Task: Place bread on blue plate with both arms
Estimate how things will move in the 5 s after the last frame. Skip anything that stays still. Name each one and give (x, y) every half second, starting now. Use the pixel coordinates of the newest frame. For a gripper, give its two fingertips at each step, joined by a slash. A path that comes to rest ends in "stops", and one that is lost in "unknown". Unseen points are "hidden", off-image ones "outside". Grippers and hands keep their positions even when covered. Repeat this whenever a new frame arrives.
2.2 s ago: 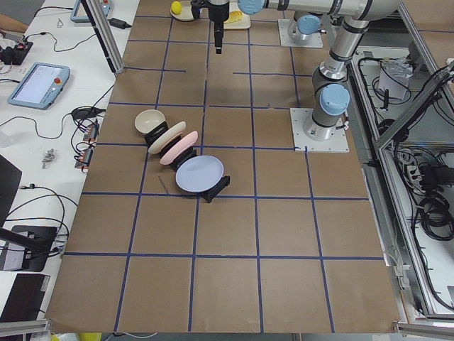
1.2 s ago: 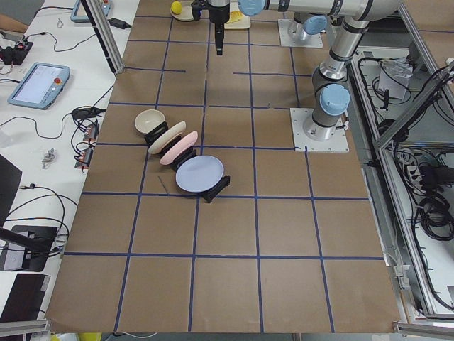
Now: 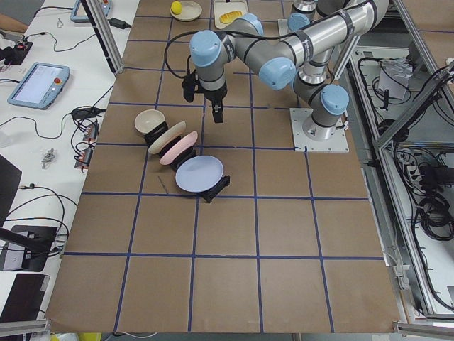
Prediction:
blue plate: (199, 173) (199, 173) (199, 173) (199, 172) (199, 171) hidden hidden hidden hidden (212, 48) (211, 54)
left gripper: (219, 123)/(218, 119) (201, 164)/(202, 159) (188, 191)/(190, 186) (186, 193)/(188, 188) (184, 193)/(186, 189) (188, 184)/(190, 181) (192, 175)/(194, 172) (194, 148)/(196, 145) (196, 110)/(196, 107) (198, 72)/(197, 69) (198, 63)/(196, 59)

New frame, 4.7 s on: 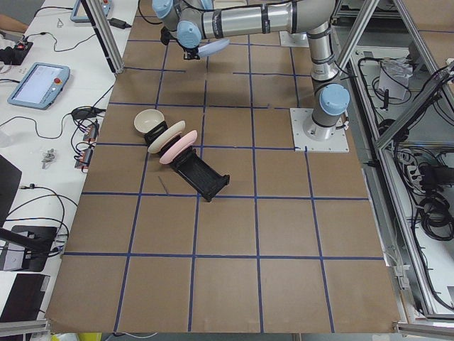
blue plate: (212, 48) (211, 59) (210, 63) (208, 67) stops
yellow bread: hidden hidden hidden (219, 38) (217, 45) (213, 56) (210, 65) stops
left gripper: (199, 57)/(197, 53) (197, 66)/(196, 63) (196, 67)/(193, 64) (195, 67)/(190, 65) (196, 64)/(192, 61) (198, 59)/(197, 57) (200, 56)/(200, 53) stops

